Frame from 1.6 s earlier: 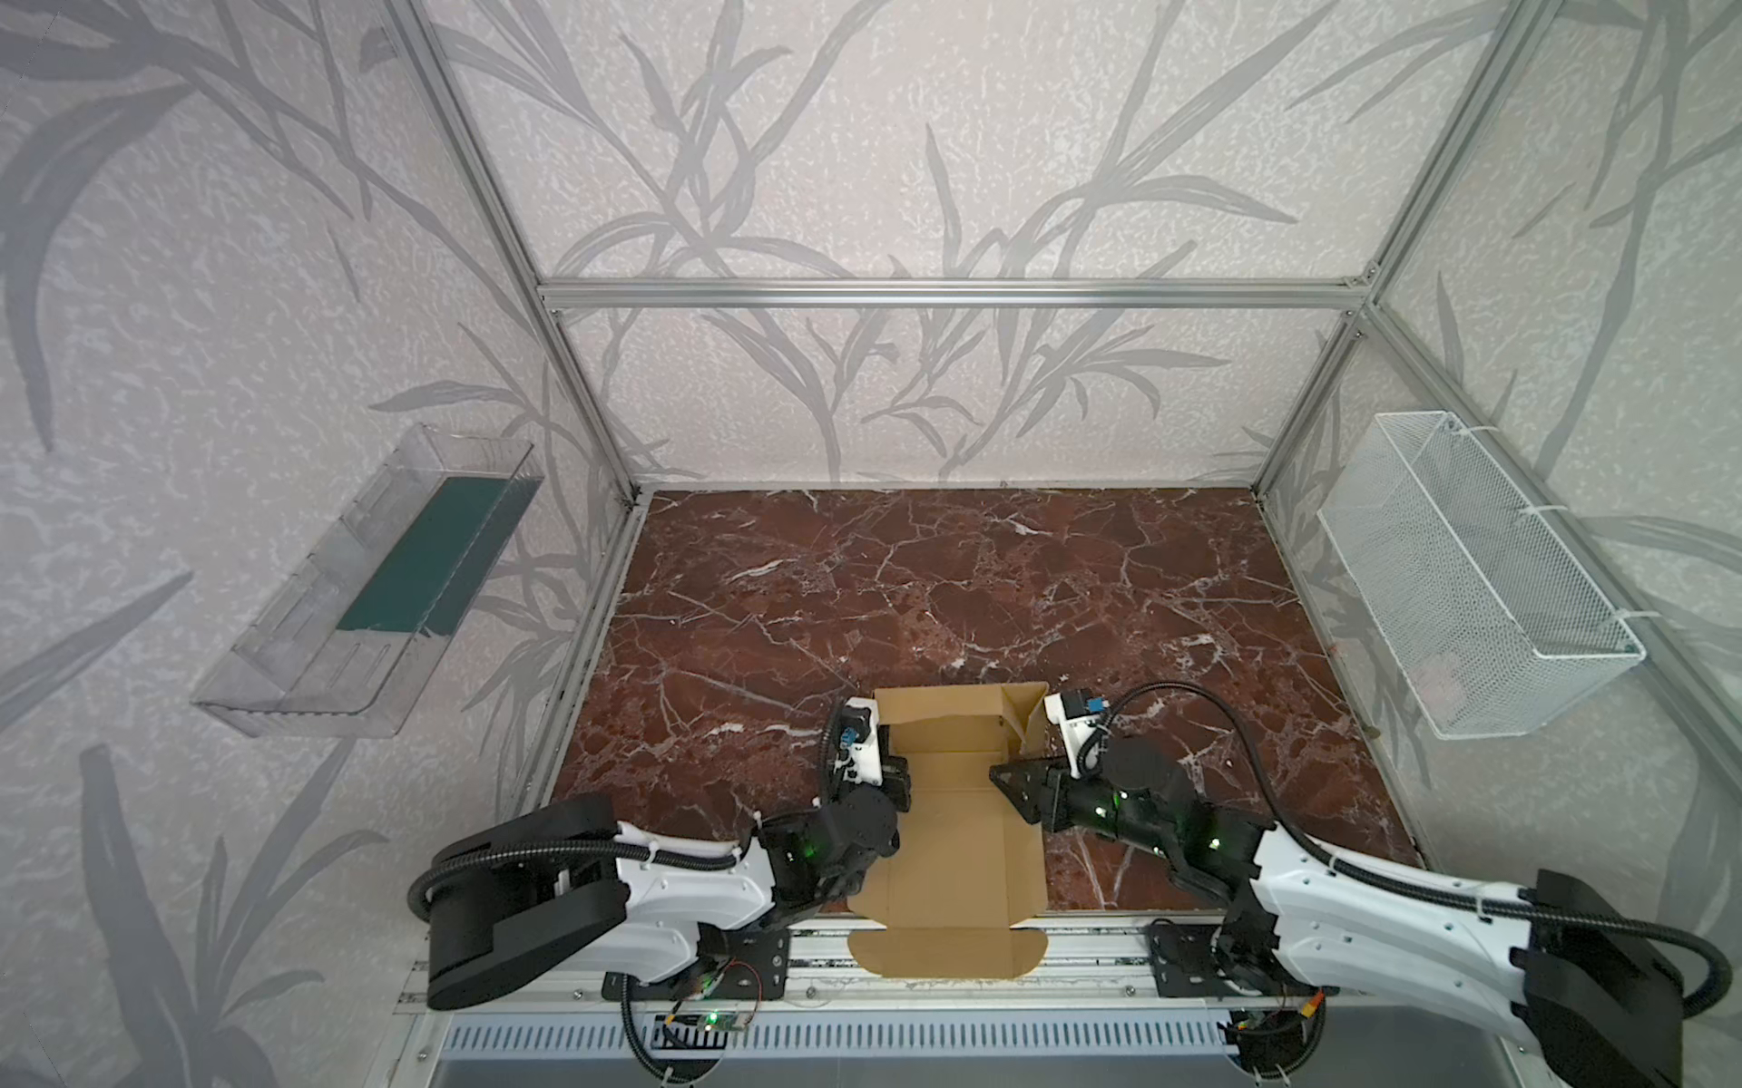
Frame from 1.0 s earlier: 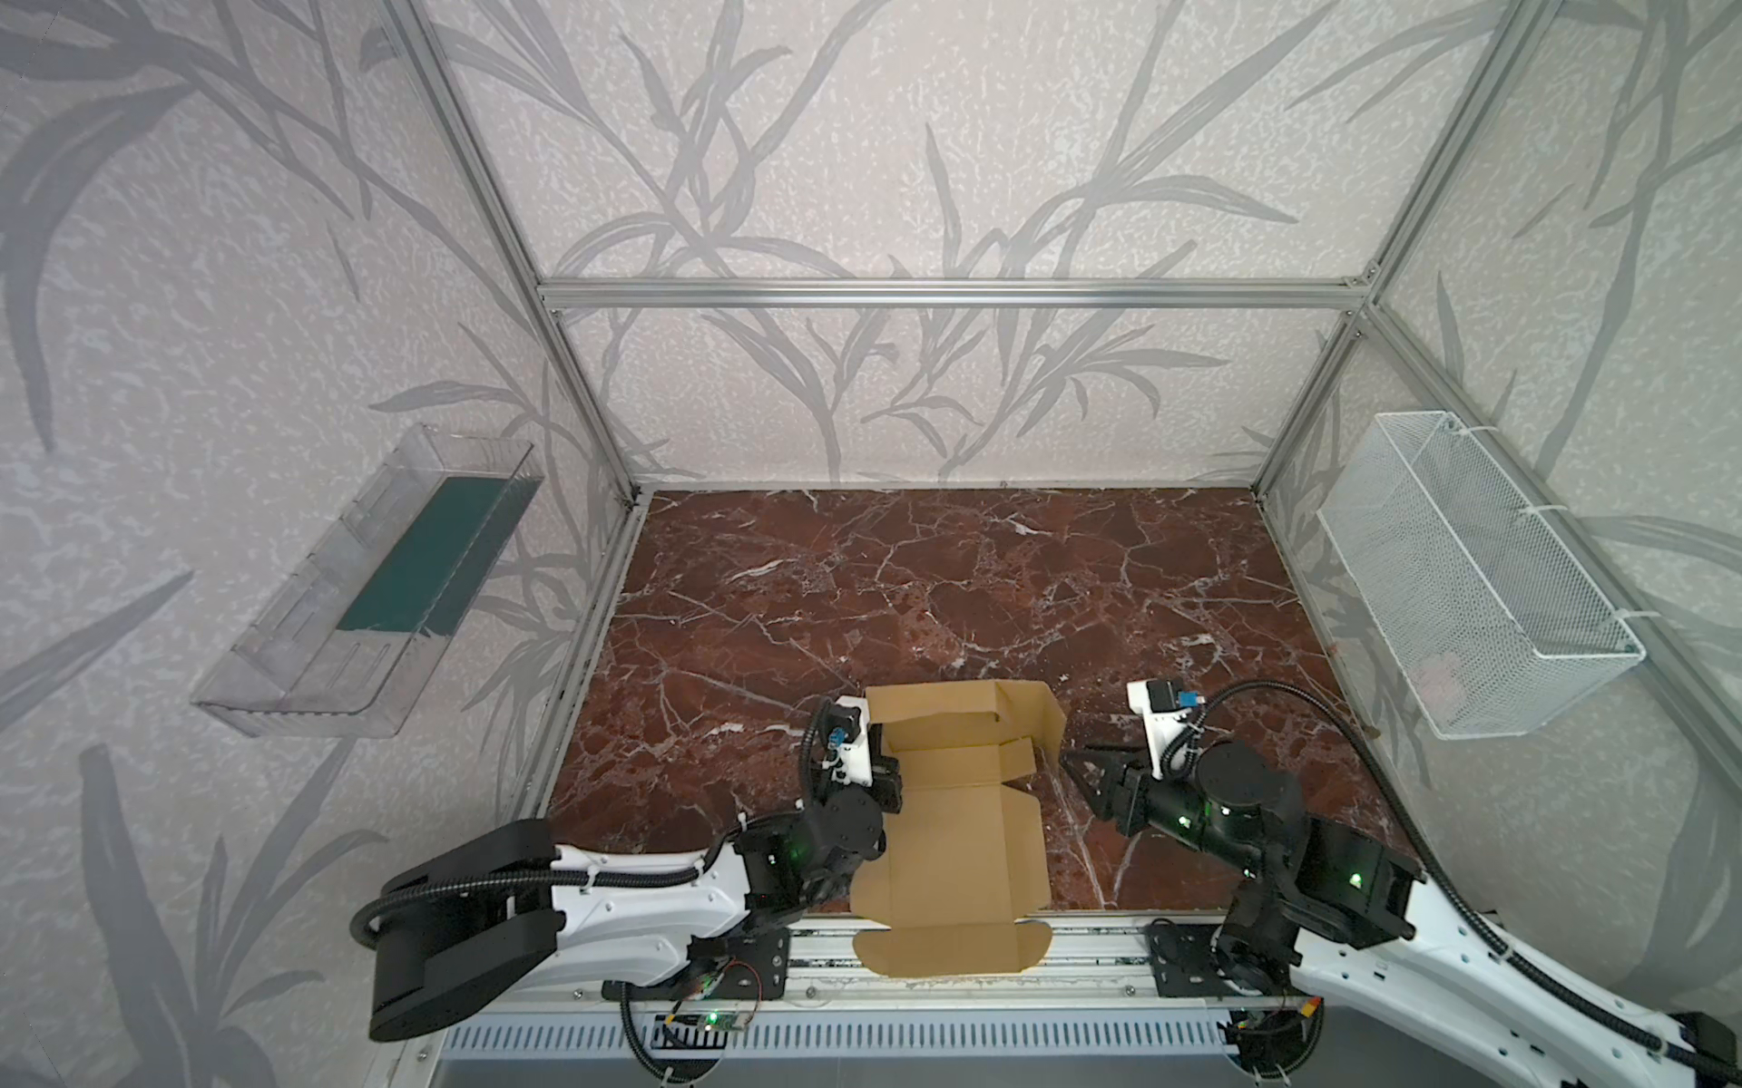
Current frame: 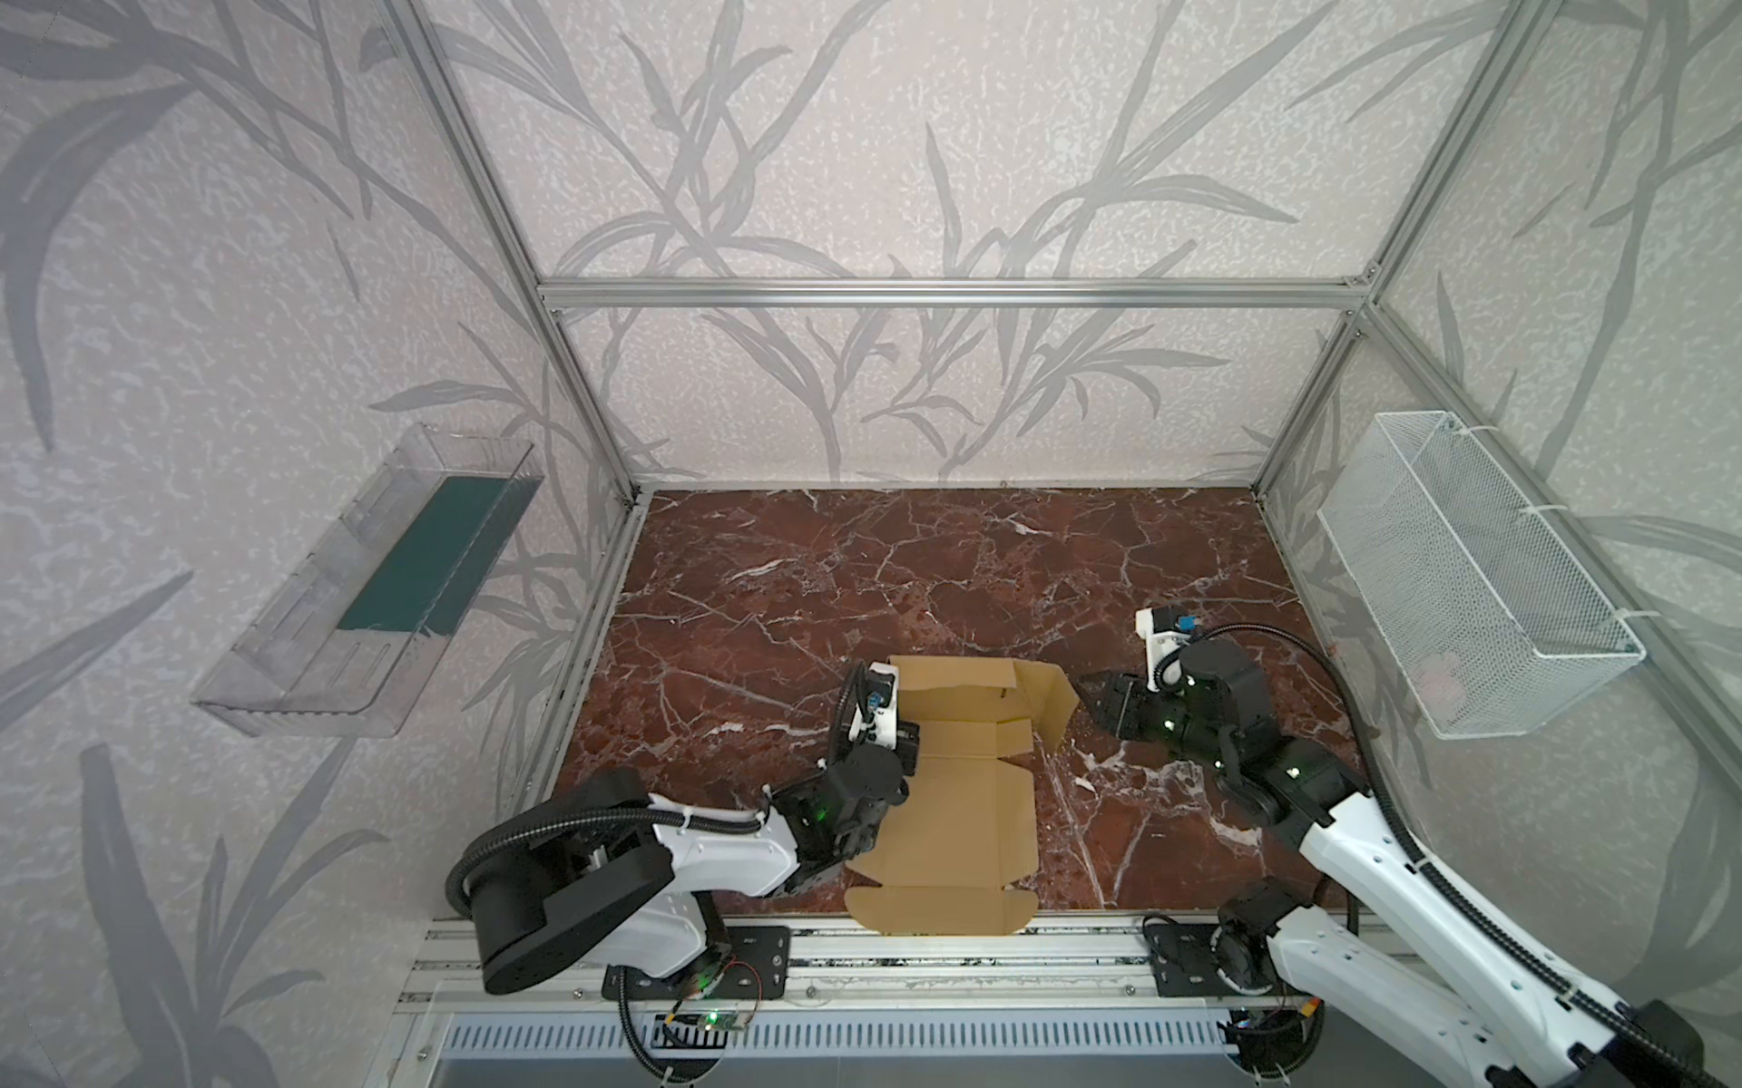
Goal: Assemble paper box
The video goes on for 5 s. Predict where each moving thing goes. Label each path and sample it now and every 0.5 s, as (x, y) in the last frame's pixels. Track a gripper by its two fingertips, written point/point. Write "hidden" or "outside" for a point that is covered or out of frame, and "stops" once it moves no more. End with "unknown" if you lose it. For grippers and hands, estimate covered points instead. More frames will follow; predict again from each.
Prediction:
brown cardboard box: (958, 792) (970, 770) (974, 749) (966, 743) (964, 745) (966, 759) (961, 781) stops
robot's left gripper: (893, 688)/(893, 688) (929, 645)/(929, 645) (921, 638)/(921, 638) (913, 634)/(913, 634) (919, 633)/(919, 633) (933, 645)/(933, 645) (925, 672)/(925, 672) (919, 681)/(920, 681) stops
robot's right gripper: (1074, 681)/(1100, 684) (1086, 662)/(1109, 670) (1081, 639)/(1099, 649) (1066, 638)/(1083, 647) (1055, 660)/(1073, 669) (1049, 690)/(1067, 696) (1034, 711)/(1054, 713) (1017, 745)/(1040, 742) (1023, 733)/(1047, 727) stops

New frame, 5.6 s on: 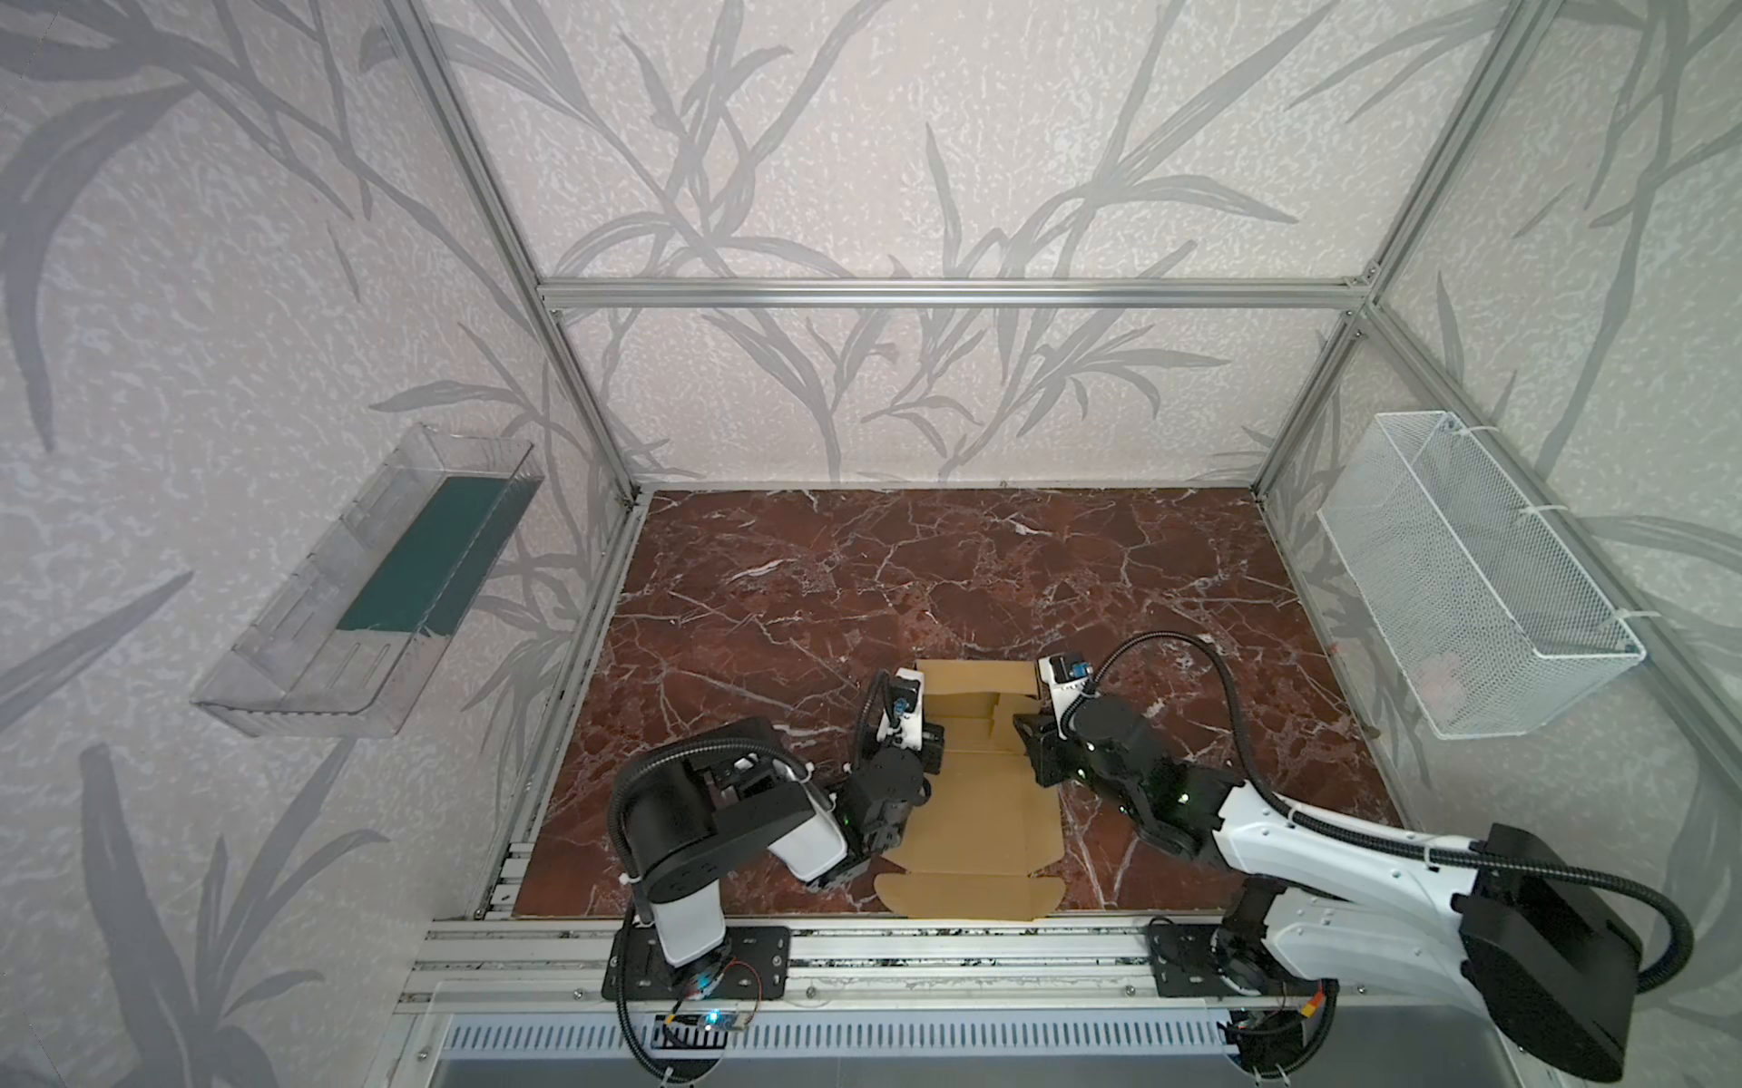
brown cardboard box: (972, 789) (982, 785) (996, 783) (1007, 782) (1011, 782) (1013, 784) (1015, 786) (1009, 789) stops
robot's left gripper: (921, 688)/(921, 688) (921, 687)/(921, 687) (932, 687)/(932, 687) (946, 682)/(946, 682) stops
robot's right gripper: (1015, 719)/(1031, 713) (1013, 702)/(1027, 698) (1031, 697)/(1040, 695) (1049, 692)/(1053, 692) (1058, 688)/(1059, 688) (1069, 687)/(1071, 687) (1055, 684)/(1071, 686) (1045, 695)/(1059, 697) (1044, 702)/(1053, 703) (1057, 703)/(1059, 703) (1064, 701)/(1065, 701)

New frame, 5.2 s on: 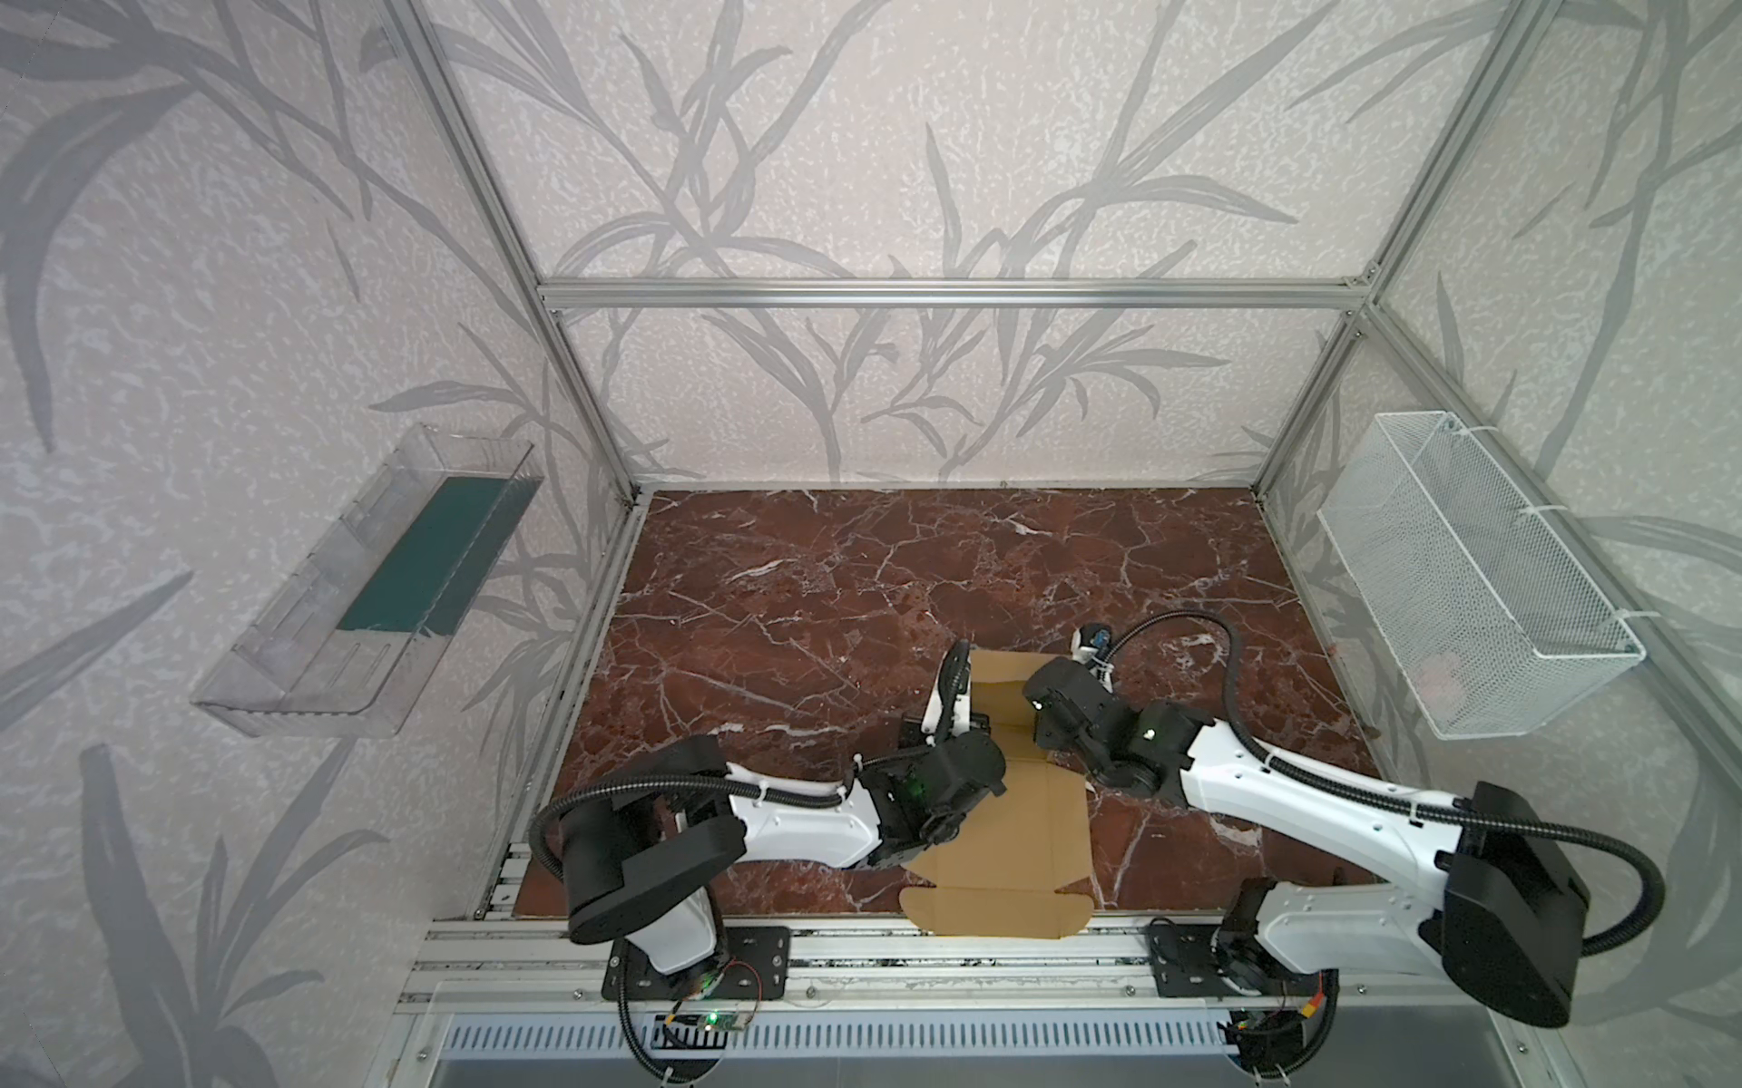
robot's left gripper: (952, 681)/(952, 681) (950, 682)/(950, 682) (955, 680)/(955, 680) (957, 682)/(957, 682) (951, 681)/(963, 682) (937, 671)/(973, 674) (916, 699)/(964, 710) (911, 686)/(958, 700) (931, 690)/(973, 711) (937, 692)/(978, 717) (891, 686)/(939, 712)

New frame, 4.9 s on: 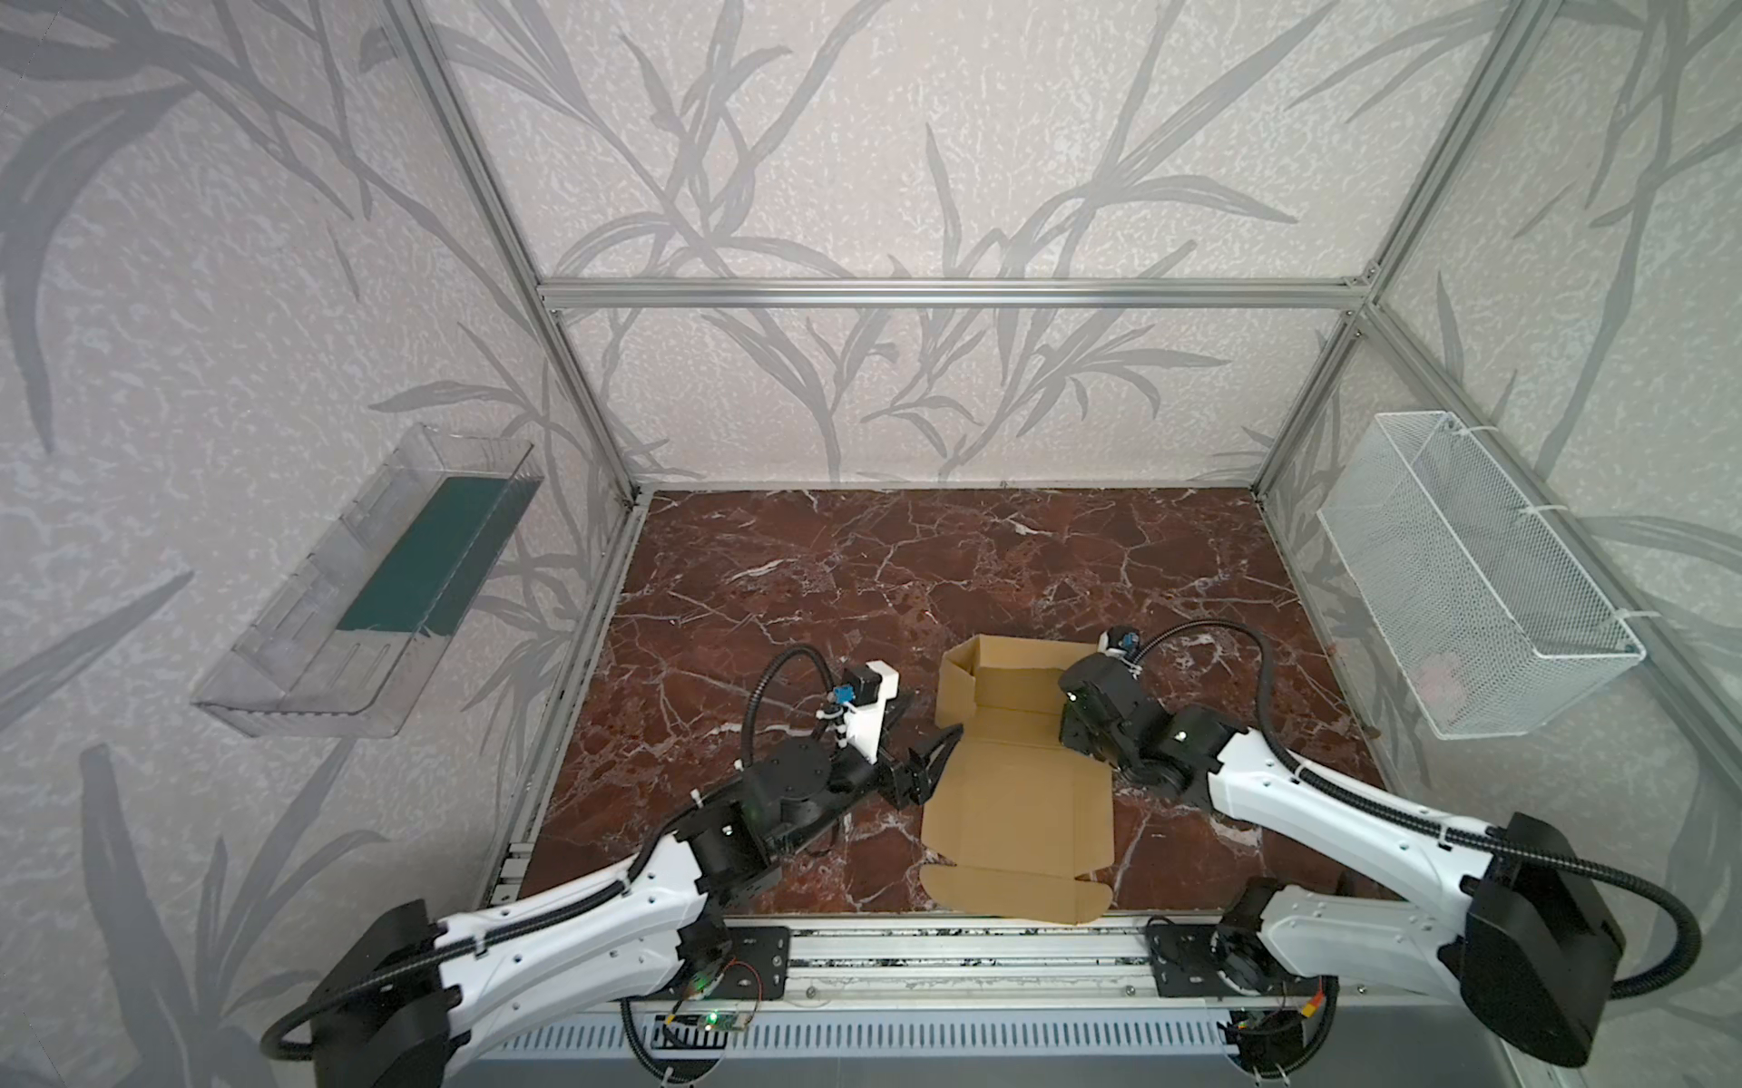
robot's left gripper: (920, 696)/(961, 728) (834, 679)/(903, 717) (869, 677)/(927, 722) (902, 693)/(951, 745) (927, 701)/(956, 734) (945, 702)/(964, 723) (954, 698)/(969, 714) (967, 703)/(978, 716) (979, 700)/(993, 714) (979, 689)/(995, 701) (986, 691)/(994, 696)

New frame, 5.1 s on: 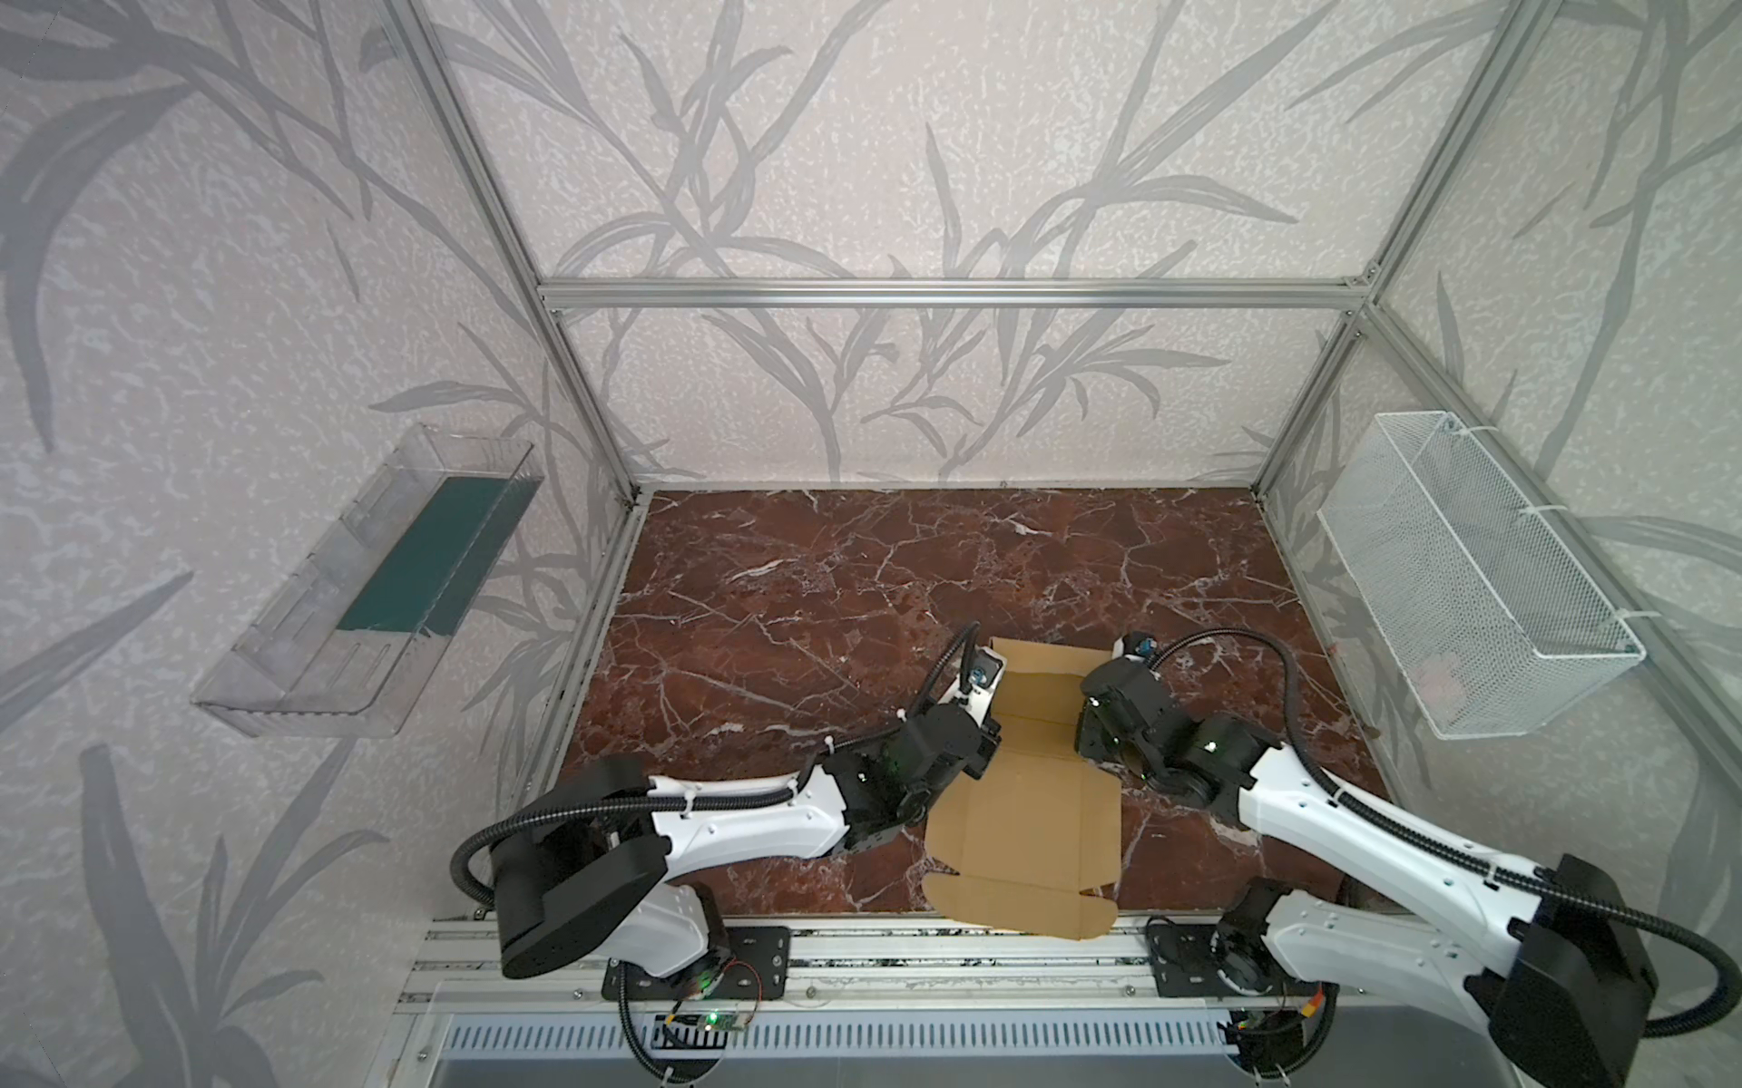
brown cardboard box: (1029, 789) (1029, 789) (1027, 789) (1022, 789) (1015, 789) (993, 769) (988, 767) (992, 774) (1011, 778) (1035, 778) (1041, 778)
robot's left gripper: (986, 690)/(992, 694) (990, 691)/(990, 691) (989, 693)/(989, 693) (979, 699)/(979, 699) (972, 695)/(972, 695) (939, 673)/(940, 673) (926, 678)/(926, 678) (927, 683)/(927, 683) (946, 685)/(946, 685) (959, 689)/(959, 689) (962, 691)/(962, 691)
robot's right gripper: (1091, 718)/(1092, 718) (1091, 718)/(1092, 718) (1085, 713)/(1092, 714) (1076, 713)/(1090, 715) (1071, 710)/(1099, 714) (1109, 713)/(1146, 717) (1056, 725)/(1092, 723) (1032, 710)/(1055, 707) (1058, 692)/(1063, 693) (1074, 688)/(1074, 688) (1079, 689)/(1080, 689)

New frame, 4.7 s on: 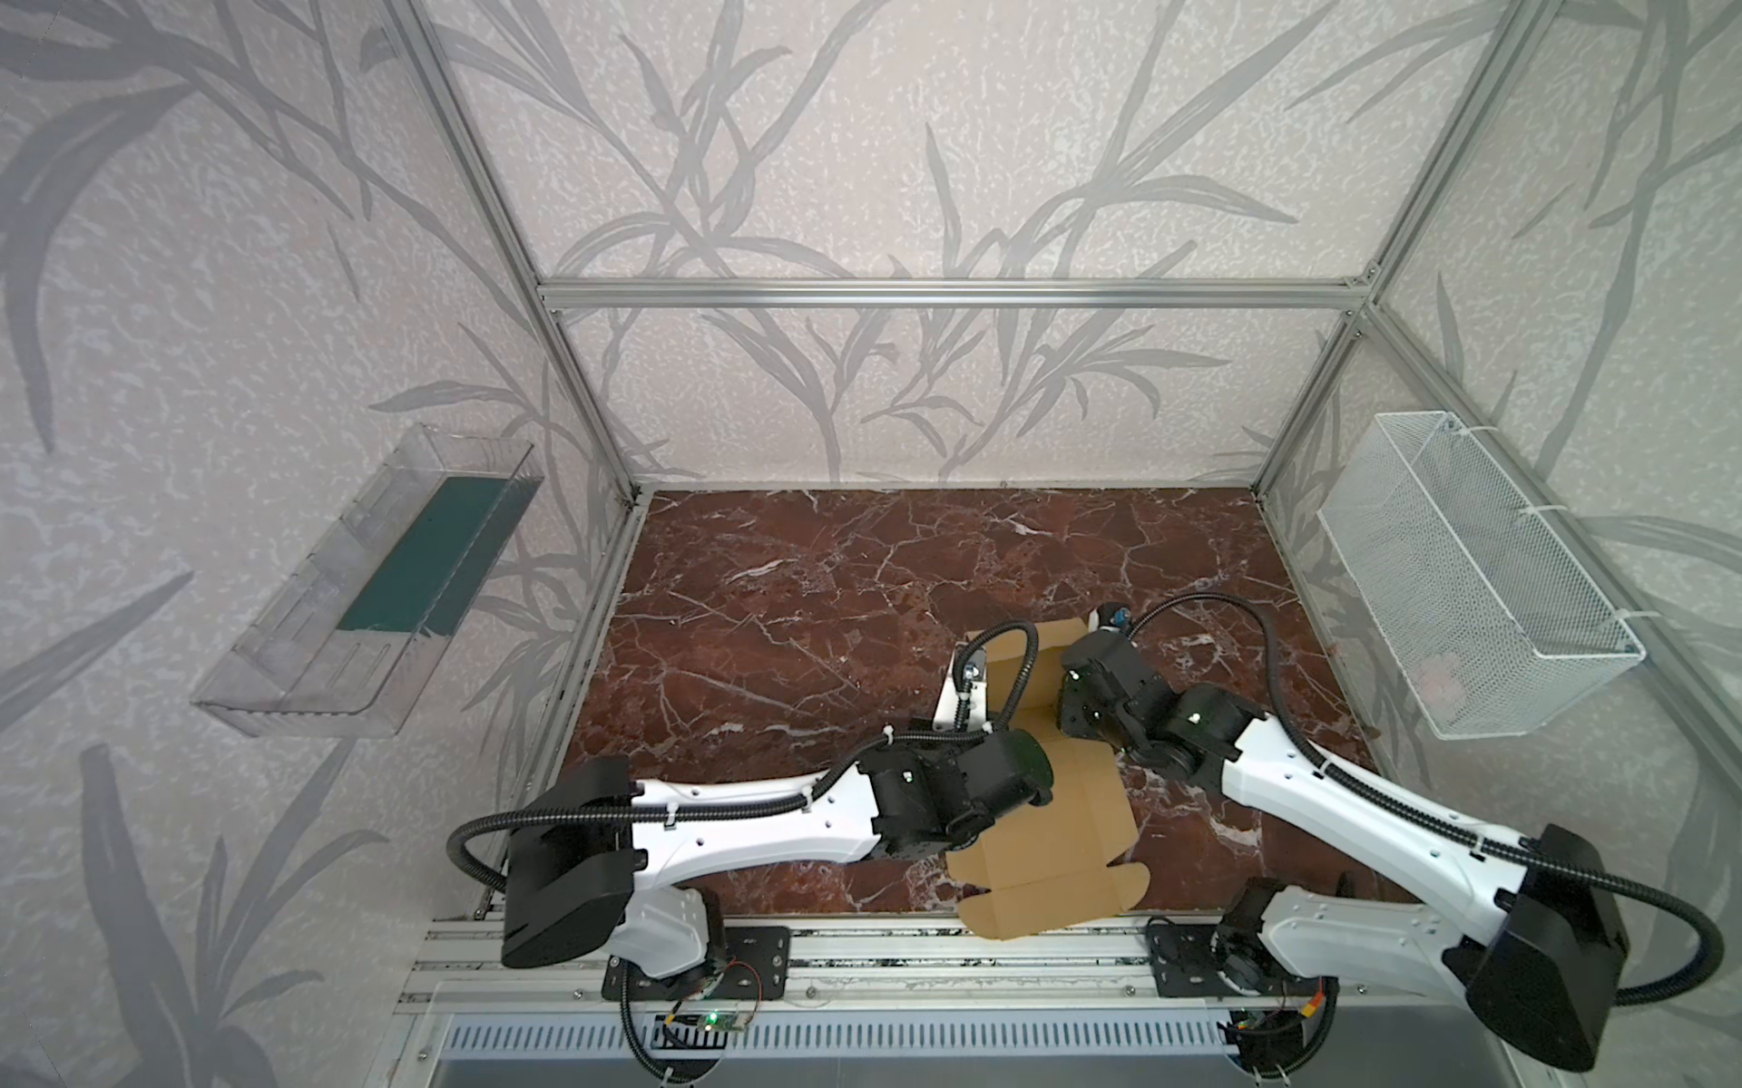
brown cardboard box: (1042, 778) (1041, 778) (1036, 778) (995, 774) (979, 796) (972, 828) (969, 840) (958, 838) (965, 849) (938, 842) (919, 835)
robot's left gripper: (961, 691)/(961, 691) (962, 688)/(962, 688) (962, 683)/(962, 683) (934, 674)/(934, 674) (928, 685)/(928, 685) (948, 706)/(948, 706) (950, 707)/(950, 707) (952, 707)/(952, 707) (952, 717)/(952, 717) (932, 710)/(932, 710) (917, 705)/(917, 705)
robot's right gripper: (1079, 688)/(1080, 688) (1080, 688)/(1091, 689) (1089, 691)/(1120, 696) (1132, 677)/(1174, 682) (1101, 663)/(1141, 669) (1039, 677)/(1068, 686) (1024, 695)/(1044, 704) (1018, 706)/(1036, 716) (1012, 705)/(1030, 718) (994, 732)/(1007, 744) (993, 732)/(1006, 743)

